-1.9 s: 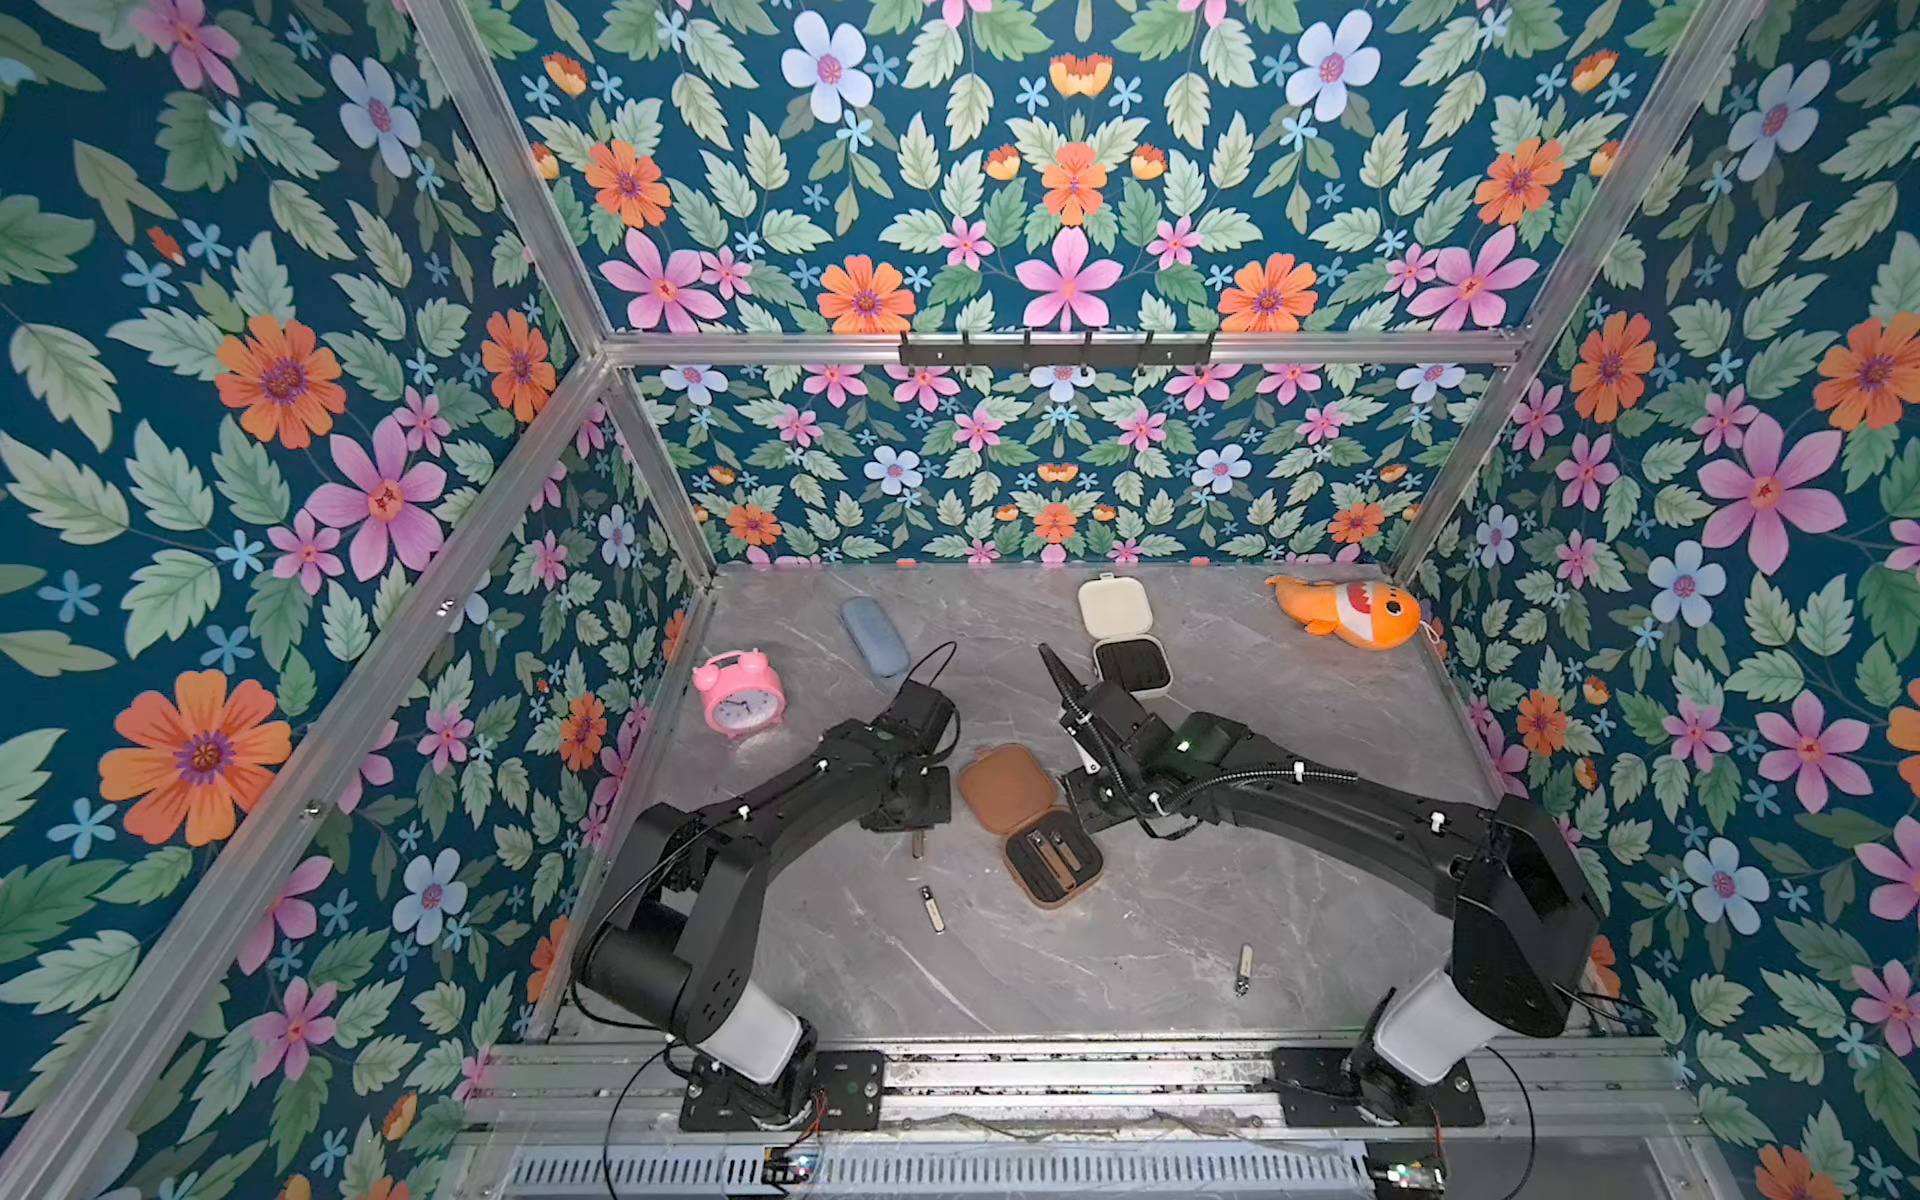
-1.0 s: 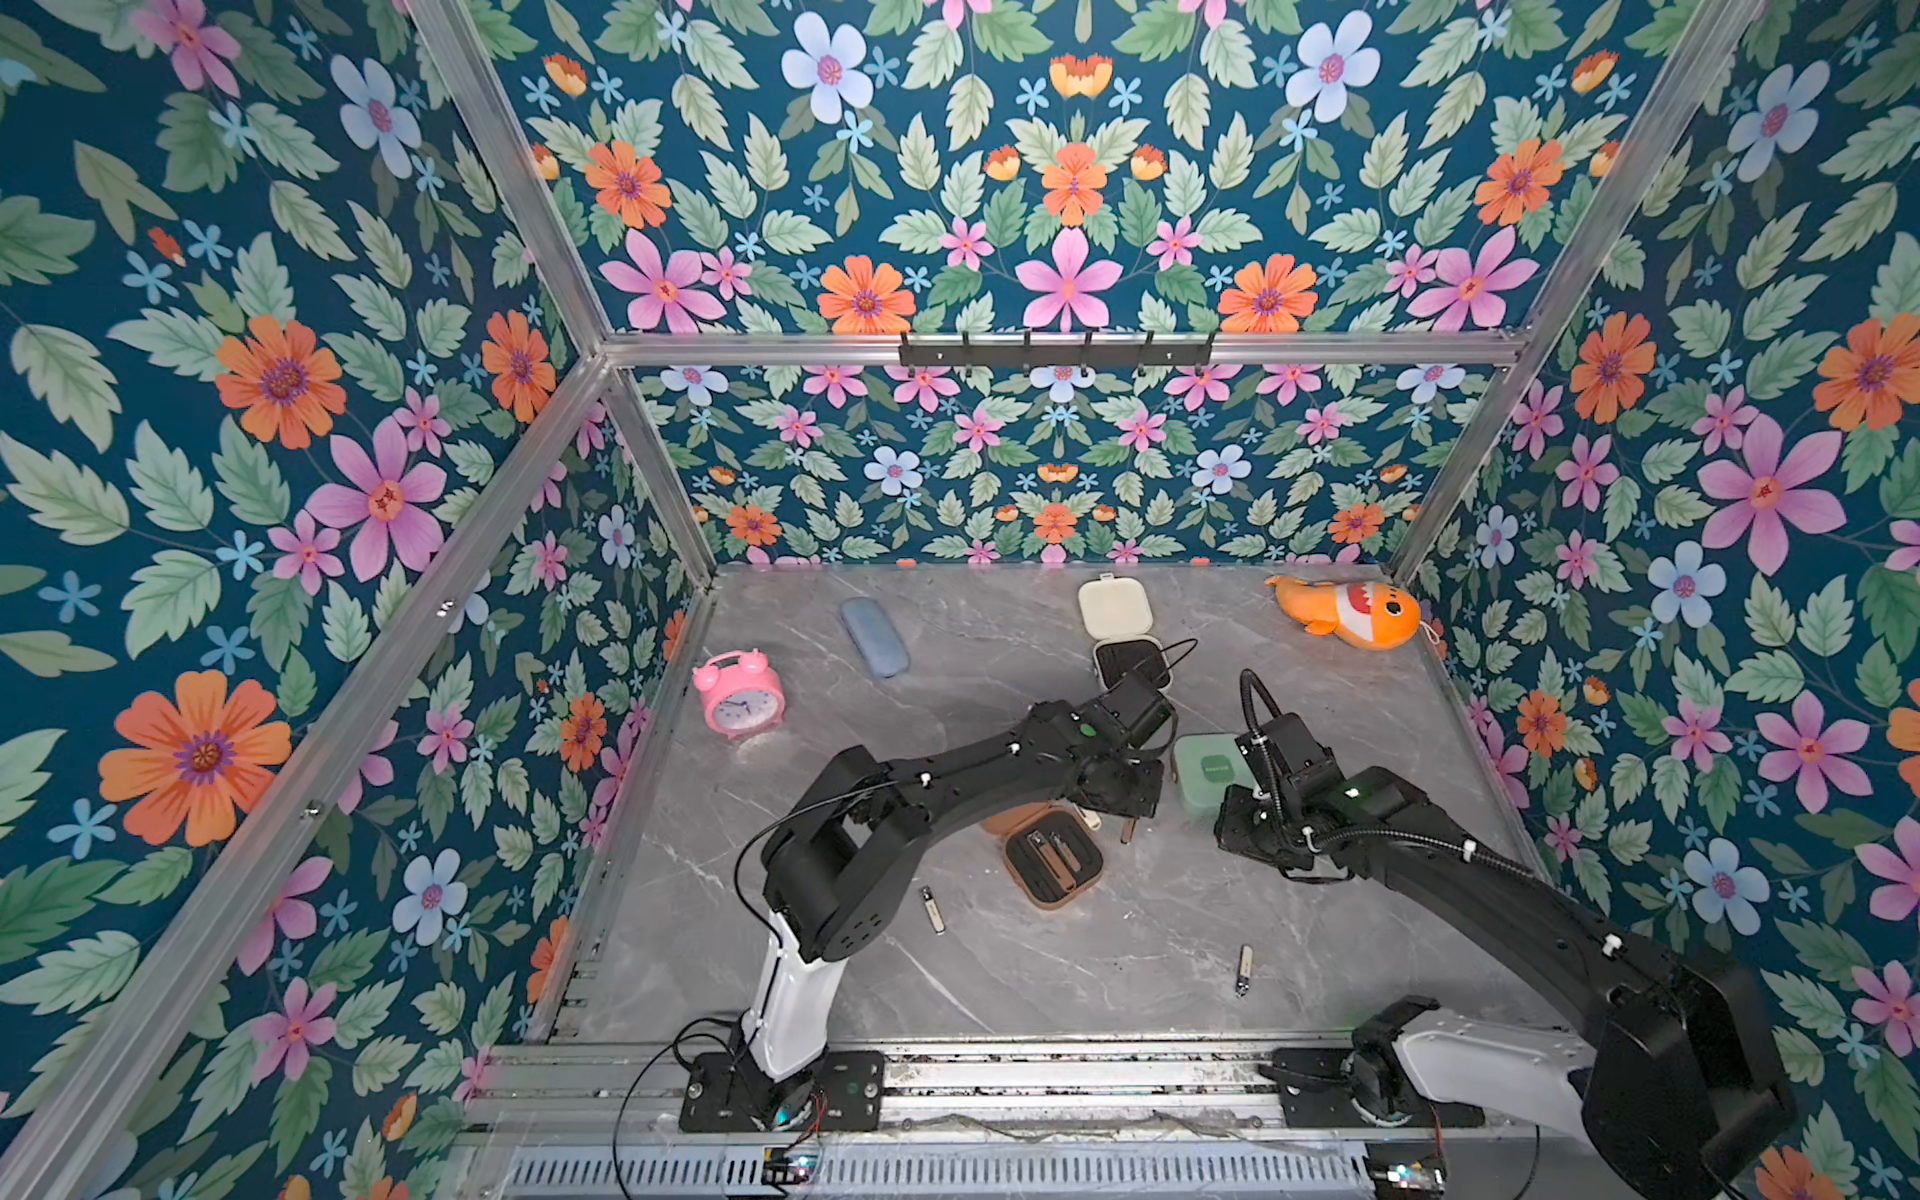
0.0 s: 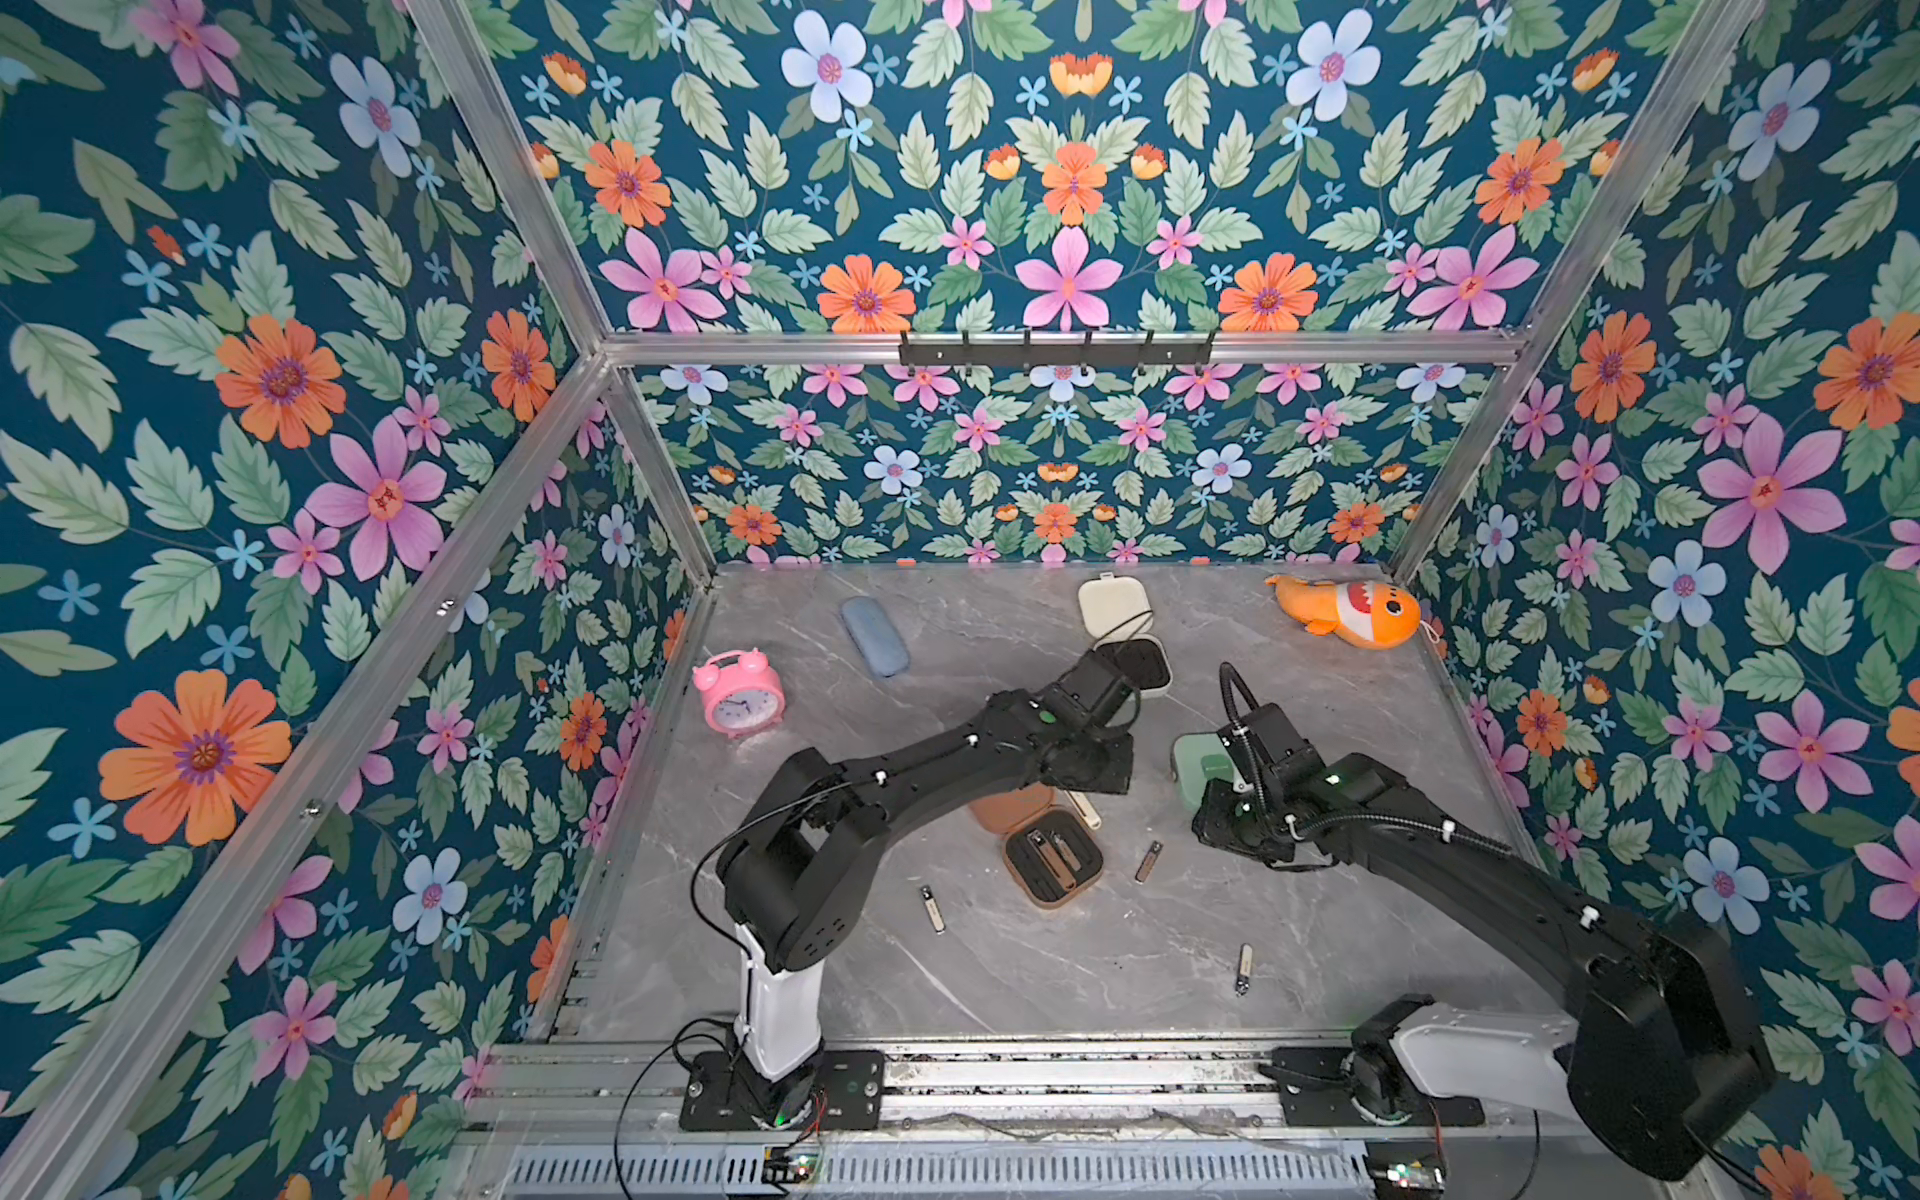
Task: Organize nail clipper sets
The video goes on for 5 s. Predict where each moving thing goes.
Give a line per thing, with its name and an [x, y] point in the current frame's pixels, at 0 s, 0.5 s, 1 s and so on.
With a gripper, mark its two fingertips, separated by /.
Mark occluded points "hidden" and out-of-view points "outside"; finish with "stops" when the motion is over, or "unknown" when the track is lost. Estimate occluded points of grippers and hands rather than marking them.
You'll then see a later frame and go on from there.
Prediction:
brown nail clipper: [1146, 861] [1146, 861] [1149, 864] [1142, 848] [1102, 831] [1074, 836] stops
robot's left gripper: [1096, 772]/[1124, 774] [994, 776]/[1020, 773] [986, 782]/[1011, 779] [982, 782]/[1005, 778] [979, 777]/[1001, 773] [980, 774]/[1001, 770] [982, 772]/[1003, 768] [982, 773]/[1003, 769] [983, 773]/[1004, 769] [982, 771]/[1003, 768] [959, 751]/[1001, 743]
robot's right gripper: [1192, 827]/[1221, 836] [1145, 840]/[1173, 846] [1143, 849]/[1161, 853] [1146, 842]/[1154, 843] [1077, 798]/[1084, 797] [1062, 806]/[1068, 803] [1058, 818]/[1065, 814] [1065, 831]/[1071, 828] stops

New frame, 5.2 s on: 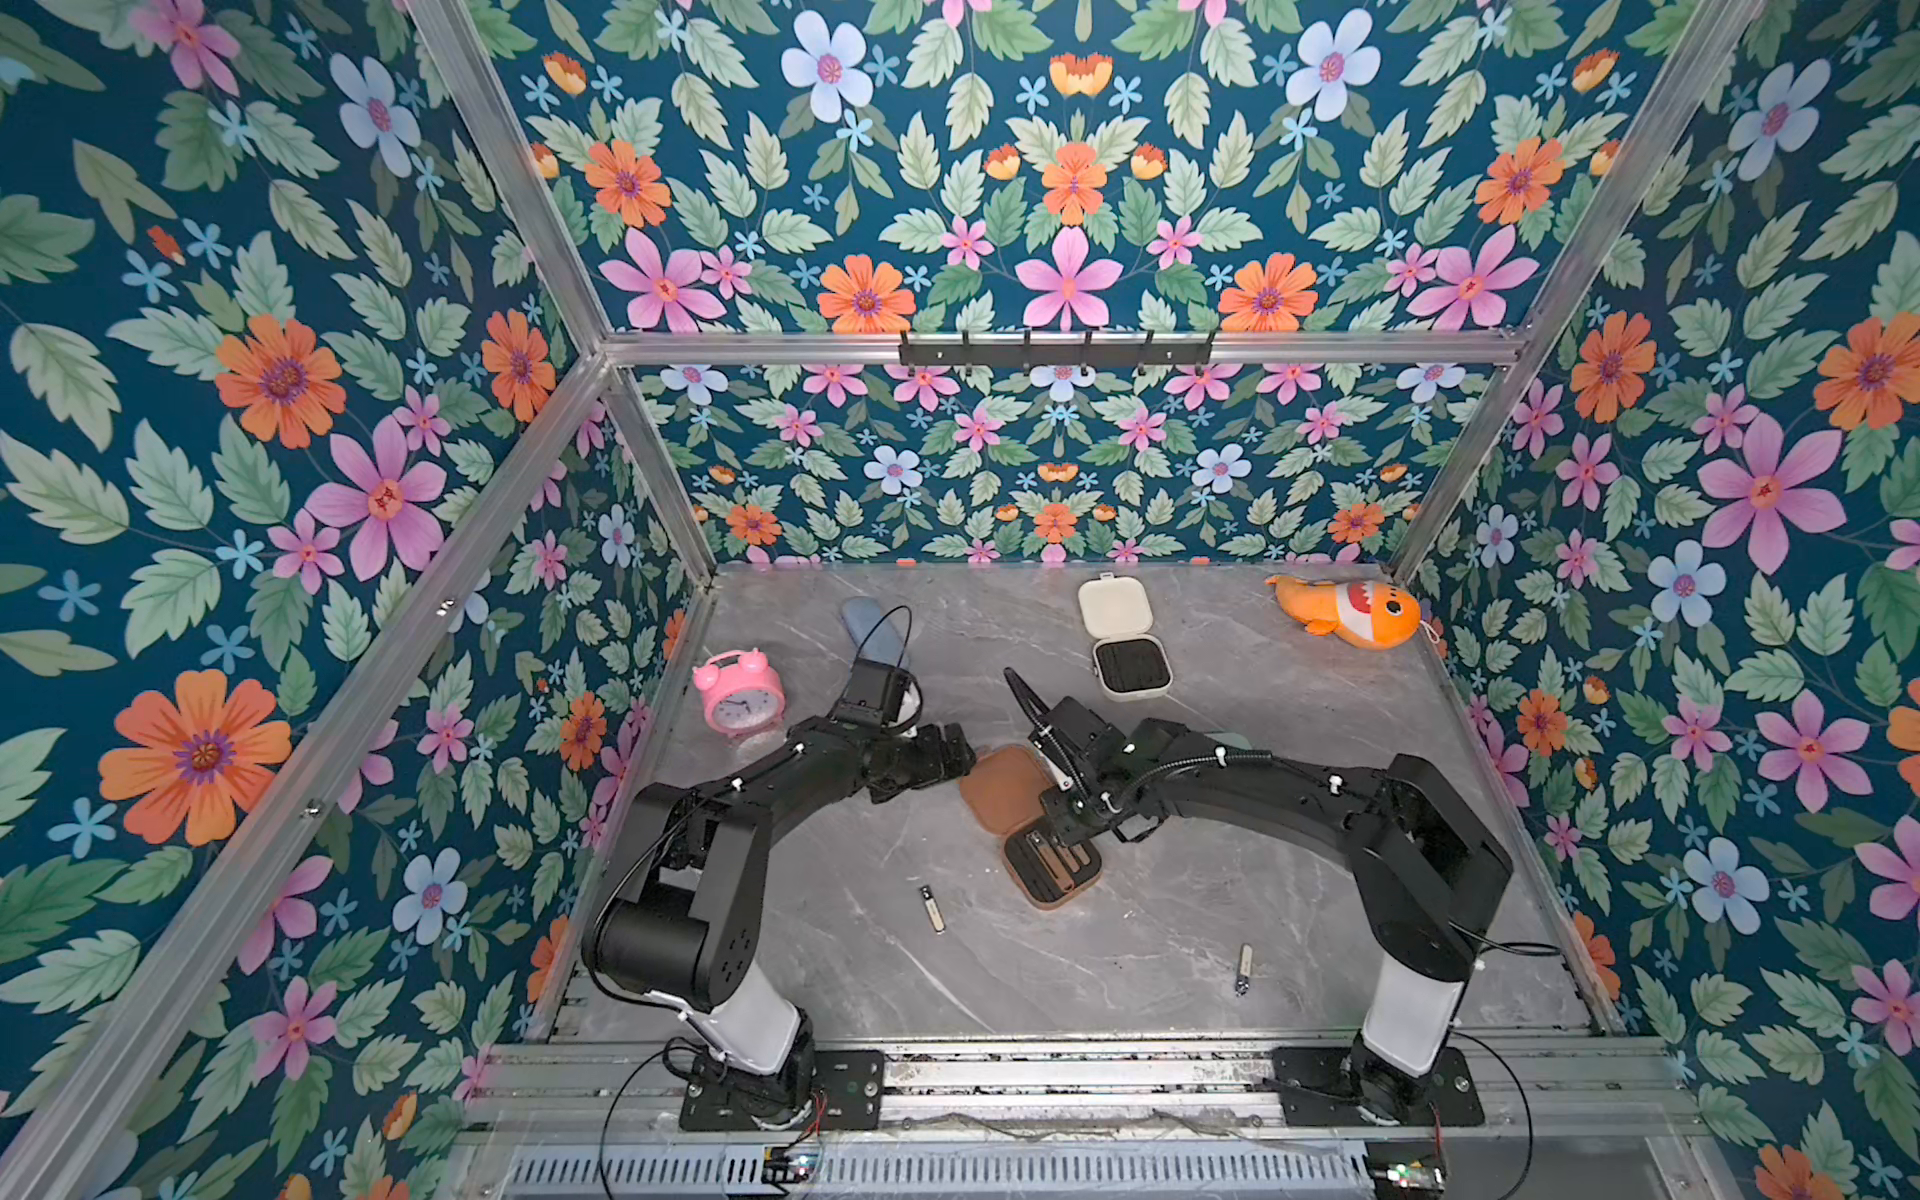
brown clipper case: [1029, 825] [1029, 825] [1021, 817] [1009, 796] [1001, 790] [993, 792] stops
brown nail clipper: [1071, 849] [1071, 849] [1060, 842] [1044, 819] [1020, 795] hidden hidden hidden hidden hidden hidden
robot's left gripper: [917, 779]/[973, 760] [937, 780]/[969, 754] [960, 779]/[984, 757] [963, 754]/[989, 737] [999, 768]/[1027, 757] [990, 777]/[1017, 762] [989, 776]/[1016, 763] [985, 774]/[1013, 761] [939, 753]/[979, 738] [947, 779]/[982, 771] [938, 777]/[980, 765]
robot's right gripper: [1059, 824]/[1074, 817] [1107, 898]/[1127, 893] [1087, 885]/[1105, 883] [1074, 852]/[1093, 851] [1037, 811]/[1055, 812] [1053, 805]/[1073, 810] [1017, 790]/[1035, 794] [1017, 804]/[1035, 810] [1007, 800]/[1026, 807] stops

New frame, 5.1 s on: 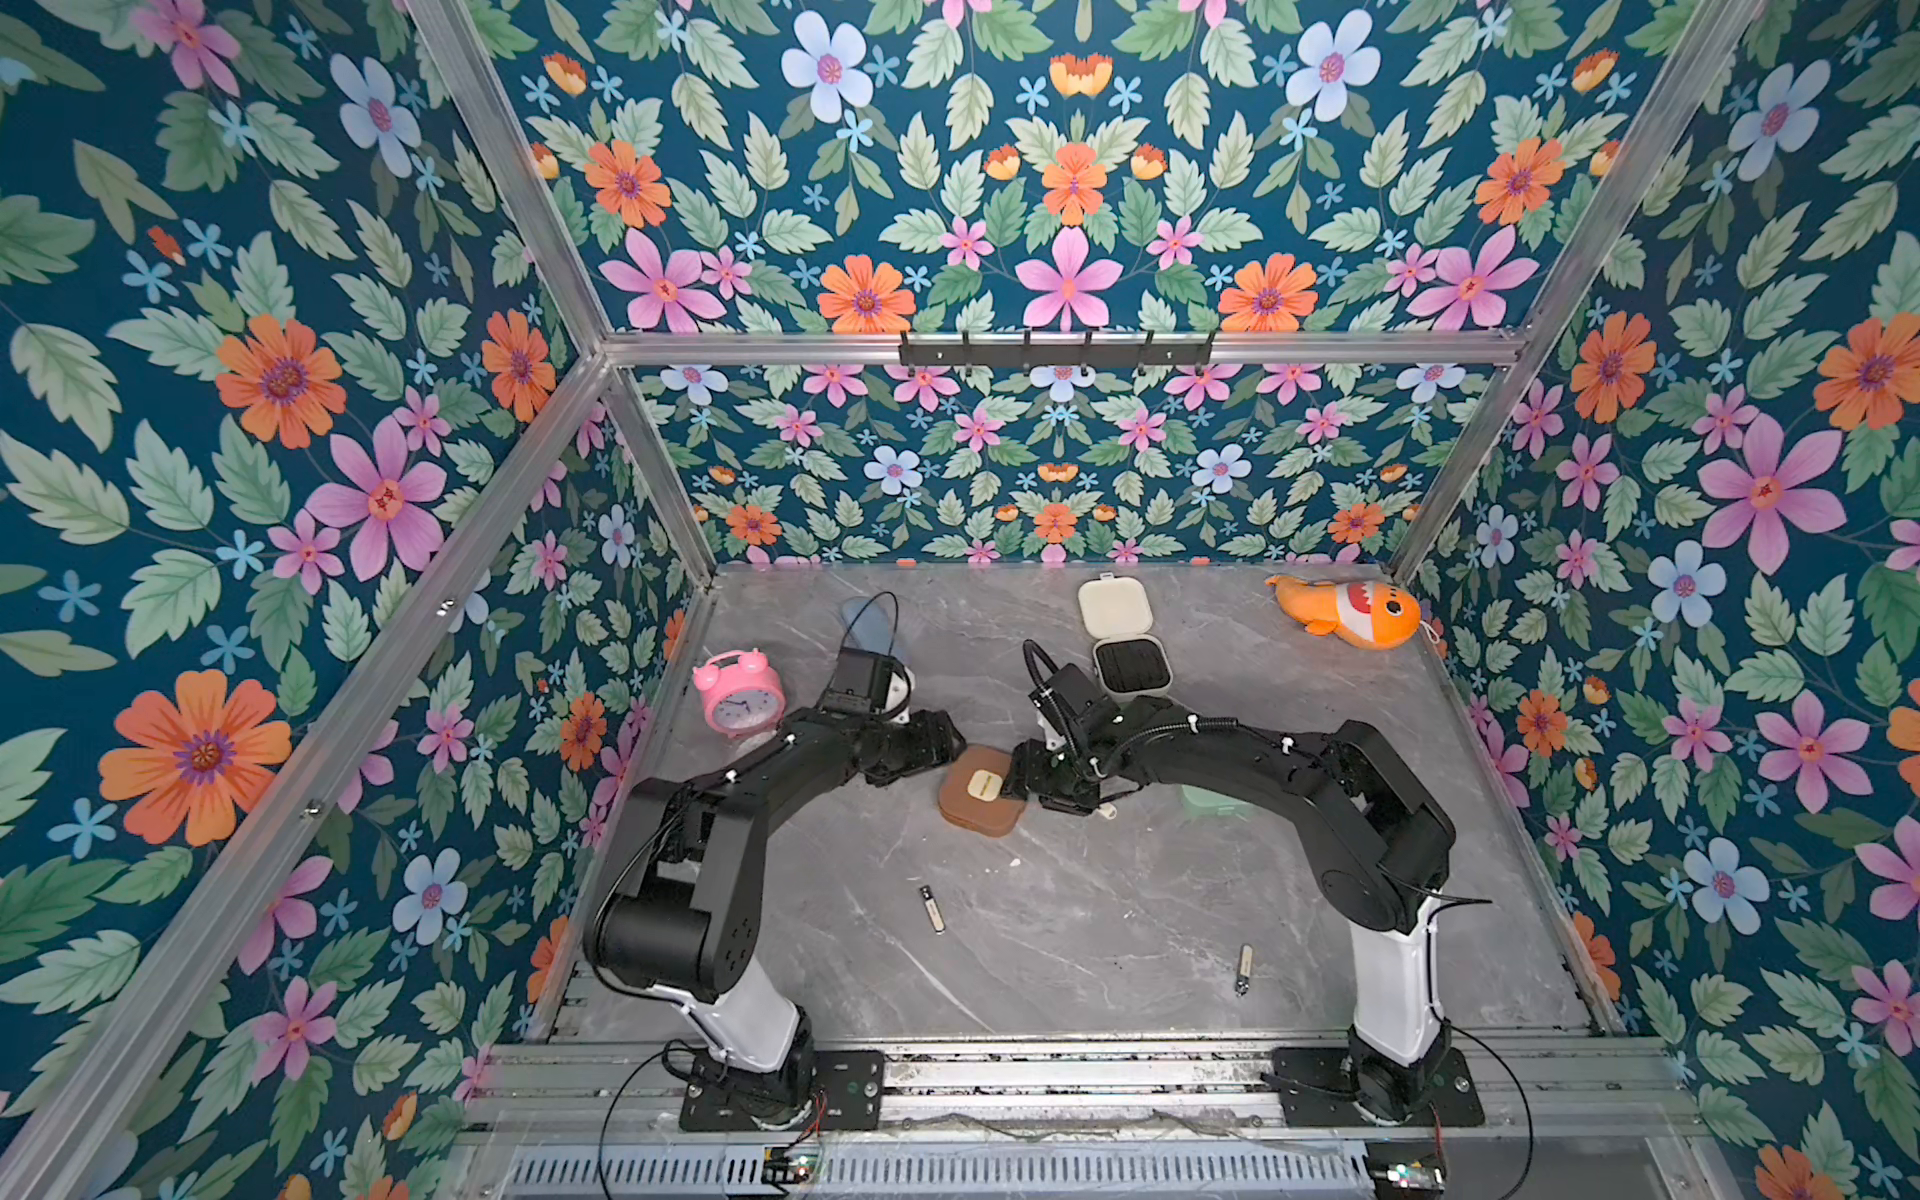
brown clipper case: [981, 792] [969, 764] [957, 736] [945, 708] stops
cream clipper case: [1122, 636] [1122, 636] [1122, 636] [1122, 636] [1122, 636] [1122, 636] [1122, 636] [1111, 631] [1034, 737] [989, 835] [990, 852]
robot's left gripper: [921, 759]/[965, 744] [881, 737]/[929, 719] [859, 793]/[903, 768] [890, 817]/[928, 791] [957, 801]/[995, 782] [963, 798]/[1001, 778] [964, 800]/[1002, 780] [963, 765]/[1002, 746] [909, 710]/[949, 690] [906, 774]/[945, 753] [913, 776]/[951, 755]
robot's right gripper: [1003, 792]/[1042, 802] [1010, 837]/[1056, 824] [962, 766]/[1000, 755] [981, 697]/[1022, 691] [1129, 681]/[1156, 683] [1149, 661]/[1170, 664] [1153, 668]/[1172, 670] [1161, 670]/[1164, 670] [1091, 745]/[1093, 744] [1052, 876]/[1055, 874] [1049, 857]/[1095, 842]

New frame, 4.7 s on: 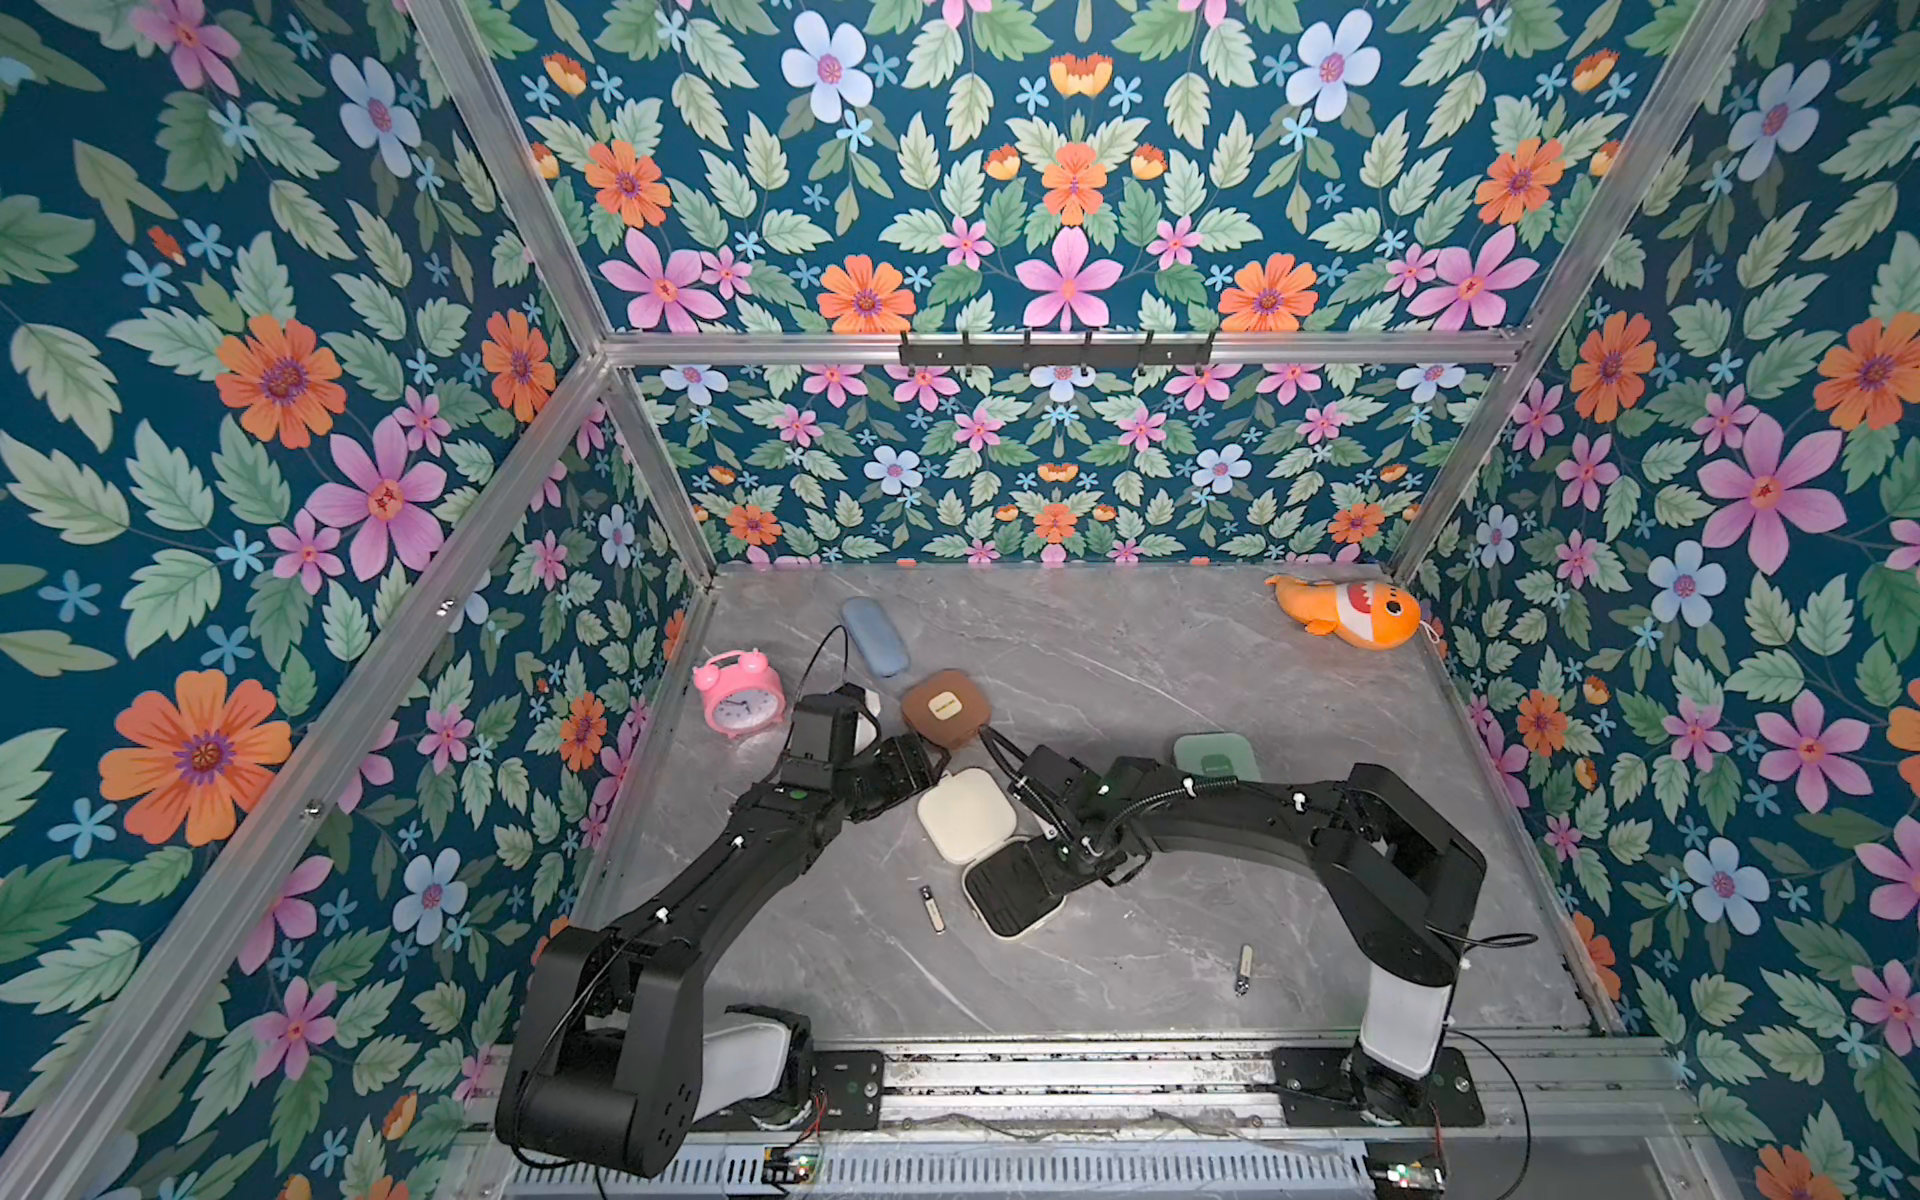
large cream nail clipper: hidden hidden hidden hidden [1093, 797] [1088, 808] [1058, 839] [1038, 865] [1018, 892] stops
robot's left gripper: [909, 776]/[948, 755] [916, 781]/[953, 759] [921, 782]/[959, 760] [922, 784]/[959, 762] [922, 788]/[959, 766] [929, 826]/[970, 805] [941, 812]/[973, 794] [954, 780]/[979, 765] [953, 797]/[977, 782] stops
robot's right gripper: [1043, 881]/[1068, 869] [1069, 830]/[1123, 821] [1069, 808]/[1122, 802] [1066, 801]/[1116, 794] [1083, 785]/[1111, 781] [1086, 796]/[1095, 795] [1044, 839]/[1053, 835] [996, 861]/[1005, 856] [999, 881]/[1009, 876] [1009, 896]/[1019, 891] [1012, 902]/[1022, 898]

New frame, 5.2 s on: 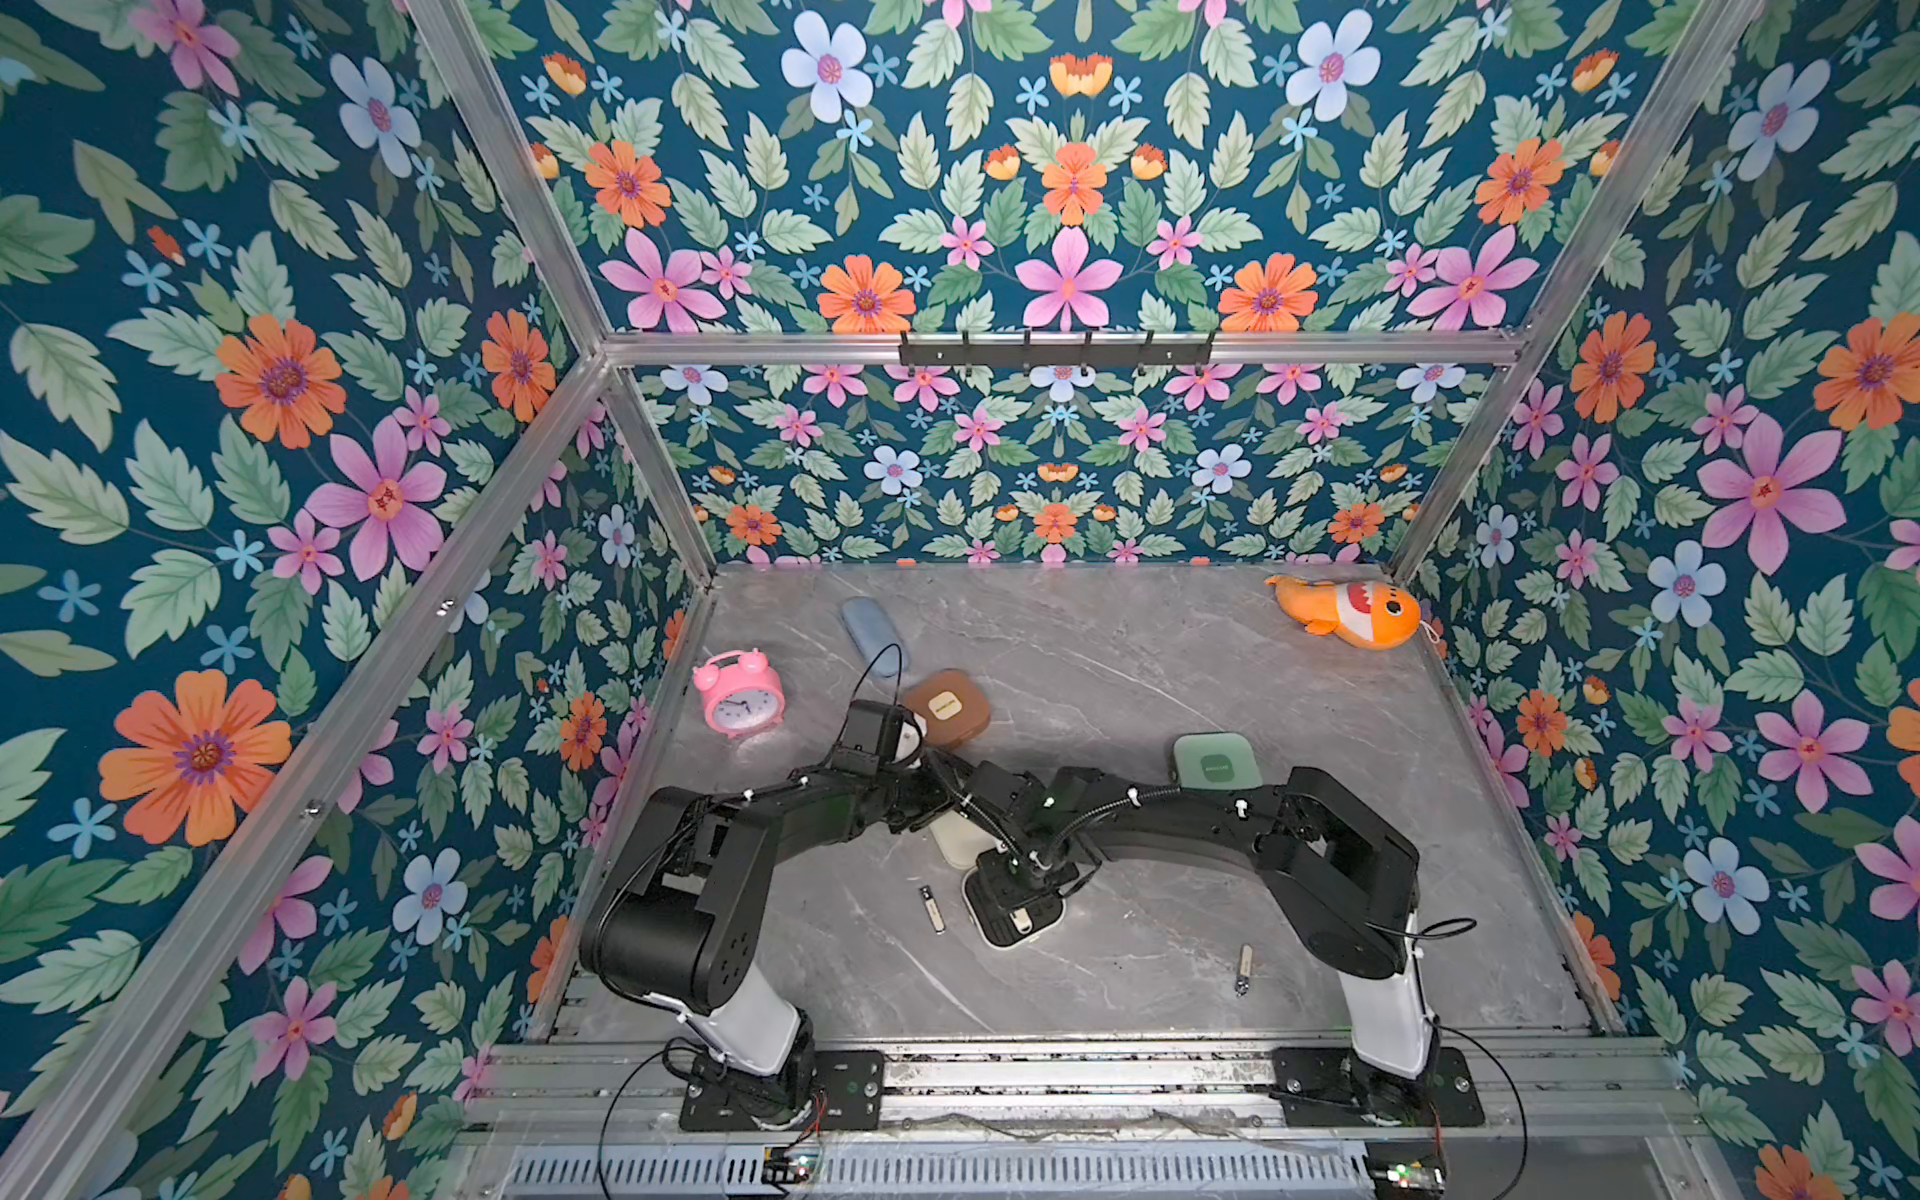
small cream nail clipper: [1245, 969] [1245, 969] [1245, 969] [1245, 969] [1242, 963] [1236, 954] [1231, 944] [1230, 942] [1228, 942] [1213, 937] [1185, 917]
robot's left gripper: [953, 801]/[977, 787] [953, 795]/[977, 780] [942, 765]/[969, 749] [941, 745]/[972, 728] [944, 745]/[974, 728] [943, 750]/[974, 733] [943, 756]/[973, 739] [943, 759]/[973, 741] stops
robot's right gripper: [1011, 904]/[1021, 900] [991, 885]/[1020, 873] [1013, 866]/[1066, 847] [1185, 929]/[1258, 938] [1209, 962]/[1278, 989] [1168, 959]/[1229, 984] [1145, 919]/[1205, 939] [1164, 885]/[1214, 899] [1191, 934]/[1239, 944] [1196, 933]/[1215, 937] [1180, 917]/[1192, 918]

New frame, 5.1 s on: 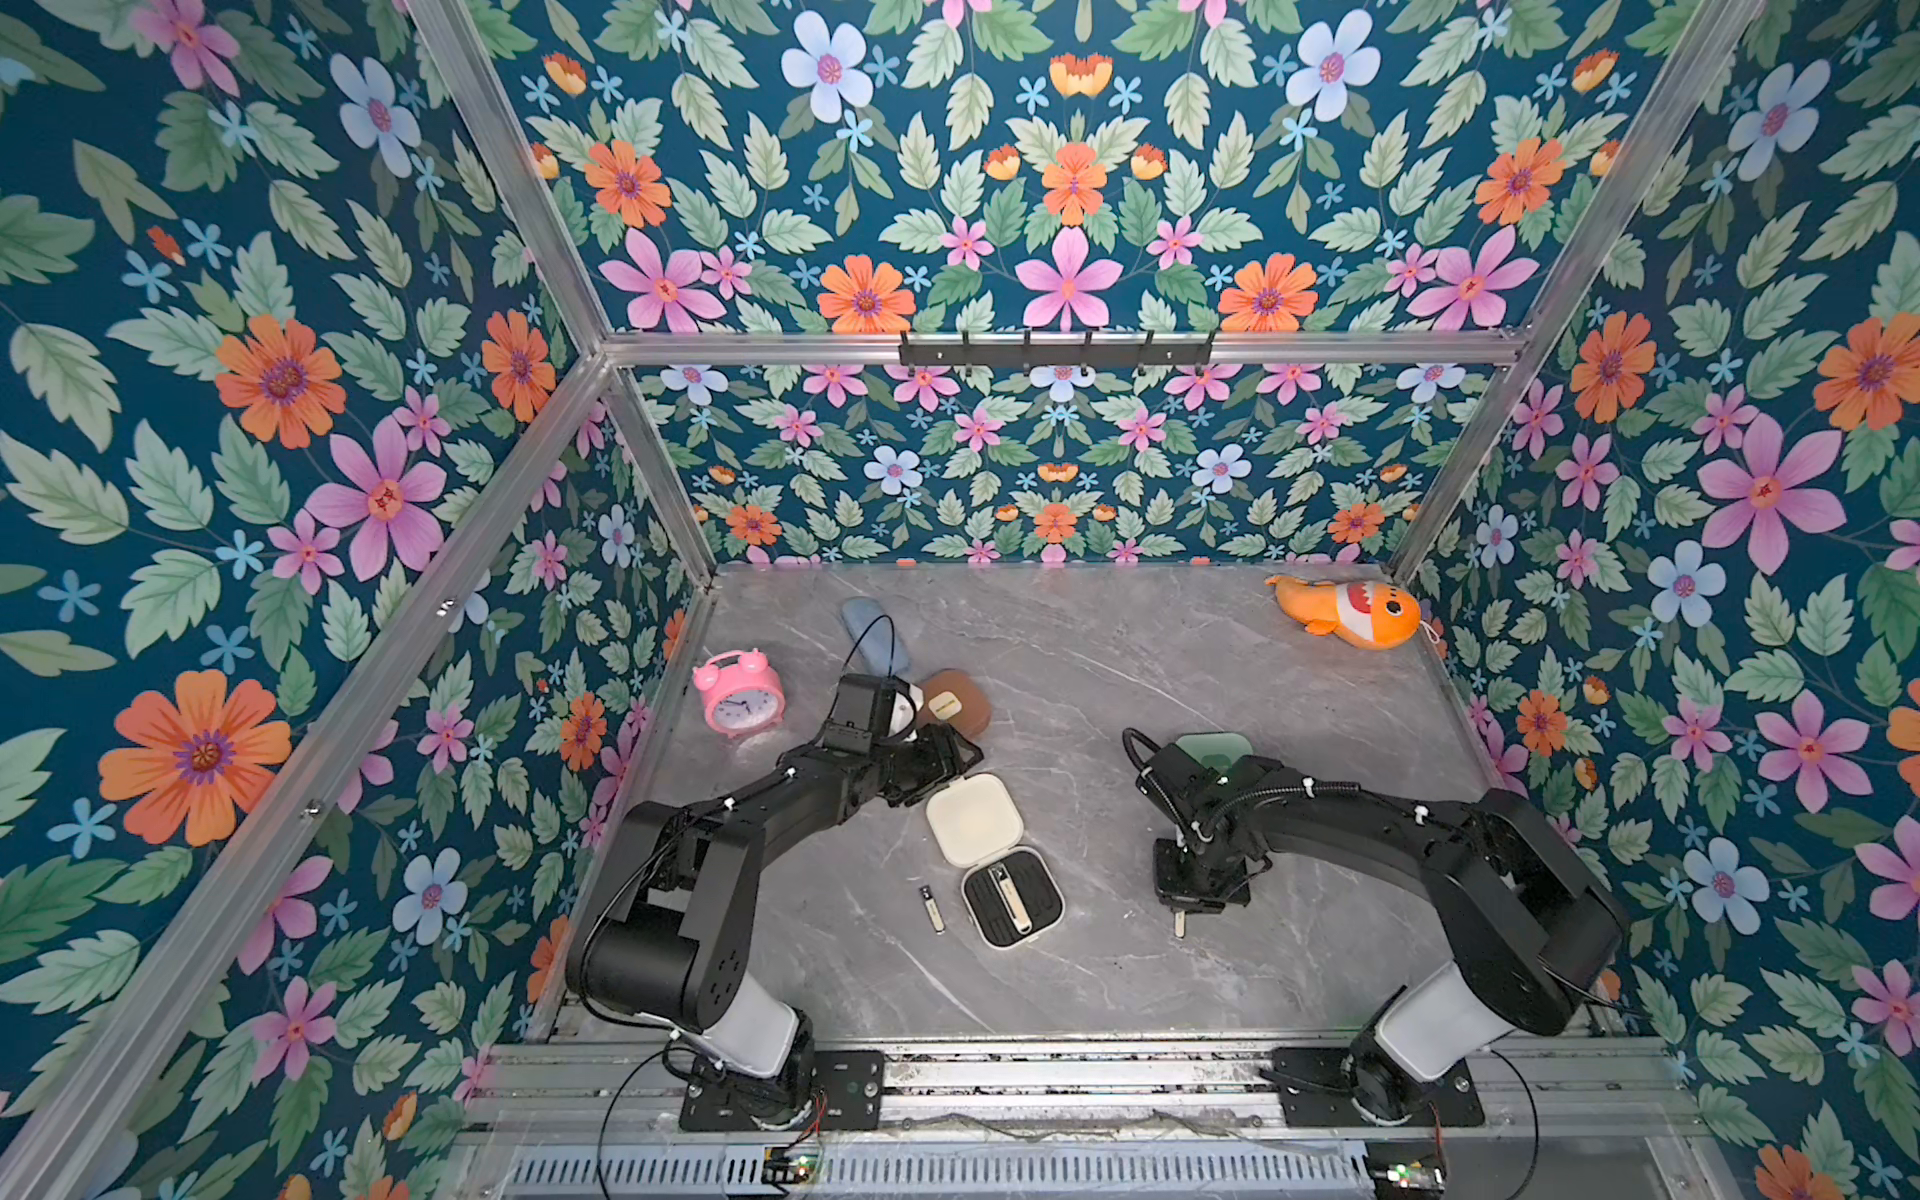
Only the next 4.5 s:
small cream nail clipper: [1179, 912] [1091, 872] [1035, 881] stops
robot's left gripper: [952, 773]/[981, 755] [952, 784]/[981, 765] [955, 791]/[983, 774] [956, 792]/[984, 774] [956, 791]/[984, 774] [954, 792]/[982, 775] [949, 794]/[978, 776] [877, 732]/[907, 710] [828, 740]/[854, 714] [818, 738]/[843, 711]
robot's right gripper: [1173, 907]/[1181, 909] [1072, 861]/[1079, 859] [1025, 879]/[1031, 876] [1020, 883]/[1026, 880] [1021, 889]/[1027, 886] [1020, 884]/[1034, 878] [1011, 857]/[1030, 849] [929, 873]/[967, 855] [907, 887]/[943, 872] [920, 900]/[936, 892]

